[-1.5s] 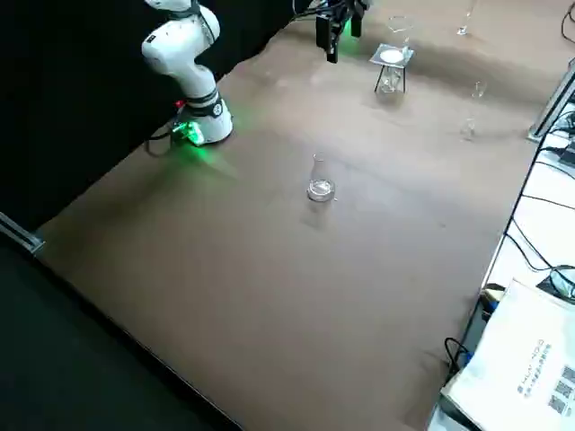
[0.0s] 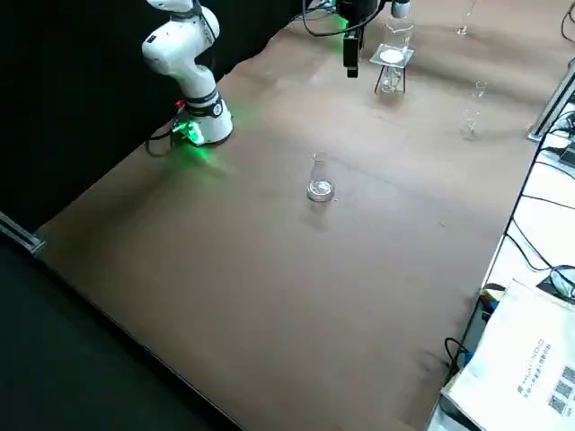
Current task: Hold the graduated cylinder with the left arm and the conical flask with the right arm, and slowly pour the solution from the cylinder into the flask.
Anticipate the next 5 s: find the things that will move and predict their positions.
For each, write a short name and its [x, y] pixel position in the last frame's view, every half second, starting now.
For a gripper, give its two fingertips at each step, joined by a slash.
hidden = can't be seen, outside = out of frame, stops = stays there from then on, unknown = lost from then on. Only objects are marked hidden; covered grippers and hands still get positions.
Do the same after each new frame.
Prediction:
left gripper: [352, 76]/[358, 48] [340, 86]/[358, 79] [327, 96]/[358, 111] [314, 136]/[345, 150] [305, 150]/[336, 163] [299, 150]/[329, 162] [301, 151]/[328, 161] [303, 151]/[328, 160] [306, 152]/[328, 160] [309, 153]/[328, 160] [312, 154]/[328, 160]

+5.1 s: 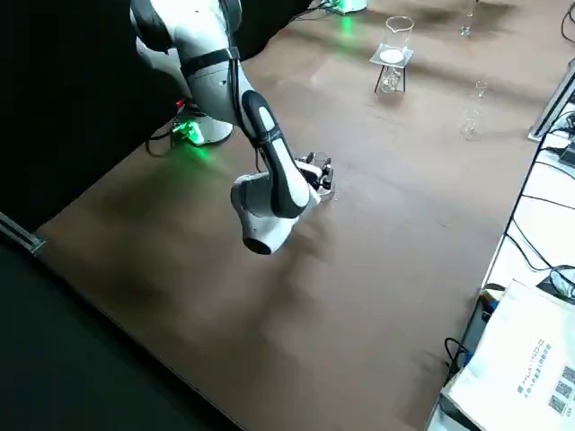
clear glass conical flask: [321, 181] [324, 183] [327, 185] [333, 175] [341, 144] [350, 112] [358, 91] [366, 79] [374, 67] [377, 57] [380, 47]
clear glass graduated cylinder: [470, 14] [474, 10] [479, 6] [479, 4] [471, 4] [463, 4] [457, 4] [452, 4] [447, 4] stops
left gripper: [313, 154]/[328, 160] [317, 152]/[332, 157] [321, 150]/[337, 155] [329, 139]/[344, 144] [342, 109]/[357, 115] [355, 79]/[370, 85] [367, 59]/[381, 67] [377, 50]/[391, 57] [388, 40]/[400, 47] [393, 29]/[405, 36] [398, 18]/[409, 26]

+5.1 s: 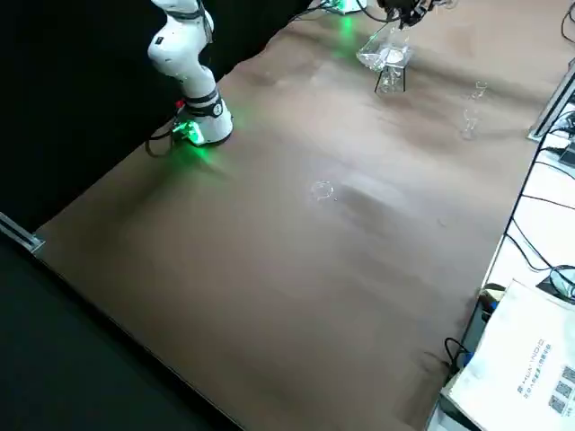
clear glass conical flask: [380, 46] [383, 42] [385, 41] [386, 40] [387, 39] [388, 39] [388, 39] [388, 38] [388, 37] [387, 35] [385, 30]
left gripper: [399, 16]/[410, 24] [400, 14]/[410, 22] [400, 13]/[411, 20] [400, 12]/[411, 20] [400, 11]/[411, 19] [400, 11]/[411, 19] [401, 11]/[411, 19] [401, 10]/[411, 18] [401, 9]/[411, 17] [400, 8]/[410, 16] [396, 5]/[406, 12]

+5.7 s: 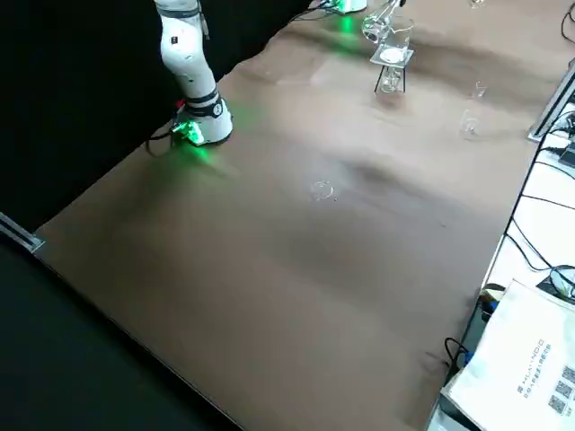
clear glass graduated cylinder: [477, 1] [478, 6] [476, 11] [473, 17] stops

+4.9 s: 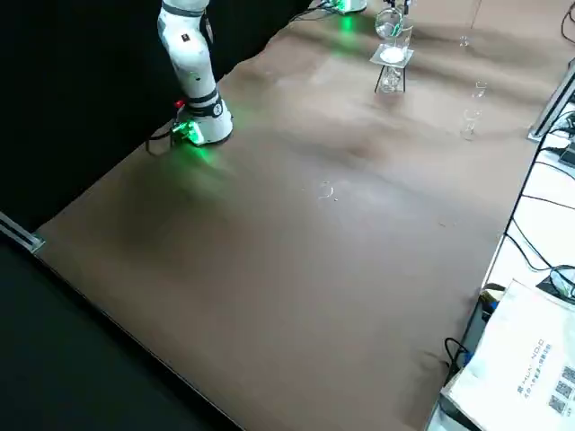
clear glass conical flask: [391, 22] [391, 21] [391, 20] [392, 18] [394, 24] [397, 50] [400, 75] [391, 107] [361, 146] [348, 161] [334, 177]
left gripper: [393, 8]/[406, 13] [393, 8]/[406, 13] [393, 7]/[406, 13] [397, 5]/[410, 10] [401, 8]/[414, 13] [403, 28]/[418, 34] [406, 47]/[422, 54] [394, 75]/[412, 83] [360, 116]/[377, 123] [346, 133]/[362, 139] [333, 150]/[348, 155]

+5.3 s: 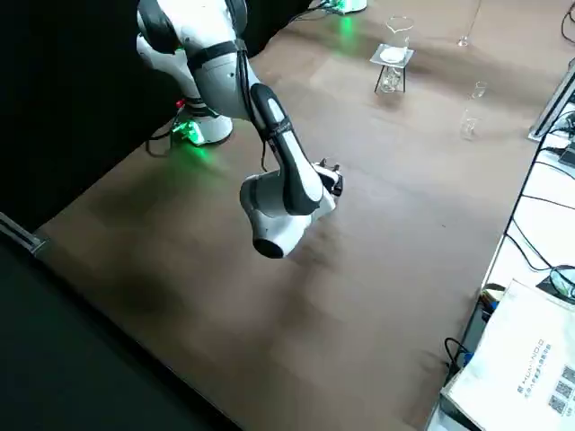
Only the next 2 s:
left gripper: [323, 161]/[338, 166] [317, 160]/[342, 170] [316, 161]/[347, 175] [321, 164]/[354, 180] [356, 155]/[377, 156]

